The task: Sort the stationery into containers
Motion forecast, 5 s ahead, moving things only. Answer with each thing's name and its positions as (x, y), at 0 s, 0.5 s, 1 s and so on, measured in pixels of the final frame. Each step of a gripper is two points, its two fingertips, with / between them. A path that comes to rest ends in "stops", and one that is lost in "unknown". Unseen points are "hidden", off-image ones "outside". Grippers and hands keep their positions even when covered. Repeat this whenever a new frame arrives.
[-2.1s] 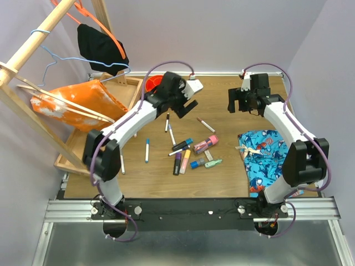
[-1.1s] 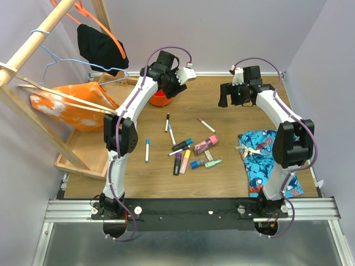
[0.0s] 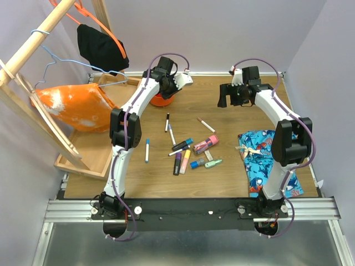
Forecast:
orange round organizer: (161, 93) (169, 93) (195, 97) (213, 97) (219, 103) (222, 105) stops
clear tube with pink cap: (206, 144) (206, 144) (206, 144) (206, 144) (206, 144) (206, 144) (206, 144) (206, 144) (205, 144) (204, 143) (205, 131)
robot's left gripper: (169, 96)/(170, 97) (172, 98)/(172, 98) (200, 103)/(200, 103) (217, 105)/(217, 105) (222, 112)/(222, 112) (222, 96)/(224, 106) (218, 122)/(220, 139) (216, 130)/(220, 142) (211, 133)/(215, 146) (209, 136)/(212, 145) (210, 140)/(212, 145)
robot's right gripper: (218, 106)/(232, 103) (218, 107)/(232, 104) (219, 111)/(234, 108) (227, 113)/(242, 110) (230, 114)/(246, 112) (233, 110)/(249, 111) (248, 110)/(263, 117) (247, 120)/(262, 127) stops

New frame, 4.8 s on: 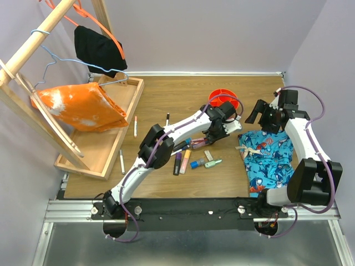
clear tube with pink cap: (203, 142) (209, 116) (223, 97) (232, 89) (231, 87) (229, 88) (228, 91) (225, 97) stops
robot's left gripper: (210, 140)/(211, 143) (222, 113)/(222, 120) (232, 88)/(234, 94) (237, 78)/(240, 85) (235, 78)/(238, 84) (231, 80)/(235, 85) (230, 83)/(234, 89) (222, 81)/(231, 95) (191, 84)/(200, 97) (173, 122)/(180, 126) (172, 128)/(180, 132)
robot's right gripper: (247, 122)/(261, 129) (248, 121)/(263, 128) (250, 120)/(266, 127) (253, 123)/(269, 129) (255, 121)/(271, 126) (254, 122)/(271, 127) (254, 122)/(271, 127) (255, 121)/(271, 126) (251, 117)/(266, 121) (237, 113)/(251, 116) (236, 112)/(250, 113)

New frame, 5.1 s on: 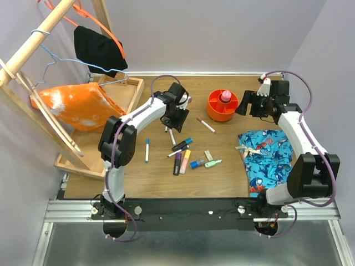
white marker with lavender cap: (171, 135) (171, 135) (171, 135) (171, 135) (172, 135) (170, 134) (191, 116) (210, 94) (216, 92) (217, 95) hidden
robot's left gripper: (173, 128)/(180, 131) (173, 128)/(180, 130) (173, 126)/(179, 128) (170, 126)/(177, 129) (170, 129)/(176, 131) (175, 129)/(175, 129) (196, 108)/(196, 108) (221, 80)/(221, 80) (223, 85)/(223, 85) (213, 81)/(219, 88) (166, 83)/(177, 88)
robot's right gripper: (236, 111)/(250, 112) (236, 110)/(250, 111) (235, 107)/(249, 109) (235, 107)/(249, 109) (235, 108)/(249, 109) (235, 108)/(249, 109) (237, 106)/(251, 107) (238, 105)/(253, 104) (239, 104)/(254, 104) (230, 109)/(243, 104) (199, 123)/(207, 115)

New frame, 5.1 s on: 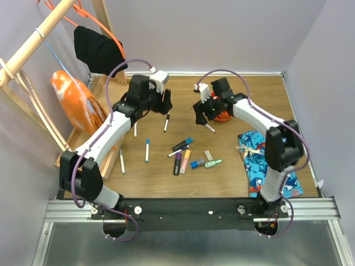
white marker with brown cap: (206, 125) (206, 125) (206, 125) (202, 122) (200, 102) (207, 91) (211, 91) (214, 92) (215, 94) (217, 95) hidden
robot's left gripper: (161, 101)/(172, 106) (157, 114)/(167, 119) (157, 113)/(167, 118) (157, 113)/(168, 118) (163, 110)/(173, 115) (163, 111)/(174, 115) (163, 111)/(174, 116) (165, 112)/(175, 117) (165, 113)/(176, 118) (169, 123)/(177, 130) (171, 132)/(176, 140)
robot's right gripper: (196, 123)/(204, 115) (196, 122)/(202, 115) (197, 125)/(202, 121) (195, 125)/(195, 125) (195, 89)/(195, 89) (206, 79)/(206, 79) (210, 84)/(210, 84) (212, 80)/(212, 80) (209, 83)/(213, 82) (208, 77)/(215, 75) (210, 104)/(217, 100)

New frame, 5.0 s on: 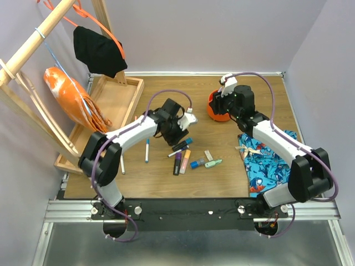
white marker with black cap: hidden (166, 122) (166, 122) (176, 116) (186, 109) (216, 86) (220, 89) (218, 94) stops
robot's left gripper: (172, 136)/(177, 143) (166, 112)/(172, 117) (165, 113)/(172, 117) (171, 117)/(172, 118) (194, 101)/(194, 101) (224, 76)/(224, 76) (223, 81)/(223, 81) (218, 83)/(220, 88) (196, 83)/(203, 90) (147, 134)/(155, 137) (139, 143)/(147, 145)
robot's right gripper: (209, 103)/(217, 100) (209, 102)/(217, 99) (207, 101)/(215, 97) (206, 100)/(214, 96) (224, 90)/(232, 88) (235, 87)/(244, 86) (239, 85)/(248, 85) (240, 86)/(249, 85) (237, 88)/(245, 87) (227, 94)/(235, 93) (225, 95)/(233, 94)

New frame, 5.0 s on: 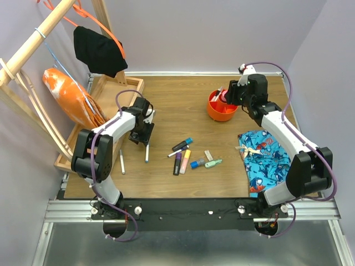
white marker with blue cap: (147, 151) (151, 149) (158, 144) (202, 98) (217, 89) (220, 85) (218, 92) stops
robot's left gripper: (139, 143)/(147, 145) (146, 143)/(151, 145) (162, 139)/(162, 139) (206, 93)/(206, 93) (221, 81)/(221, 81) (222, 78)/(222, 78) (217, 88)/(219, 90) (203, 89)/(208, 94) (157, 115)/(163, 119) (133, 118)/(144, 123) (133, 122)/(143, 125)
robot's right gripper: (225, 95)/(233, 94) (225, 97)/(232, 96) (226, 97)/(234, 96) (231, 95)/(238, 94) (235, 96)/(243, 94) (235, 95)/(243, 94) (234, 96)/(242, 94) (234, 95)/(242, 94) (229, 103)/(236, 101) (226, 104)/(233, 103) (224, 102)/(232, 101)

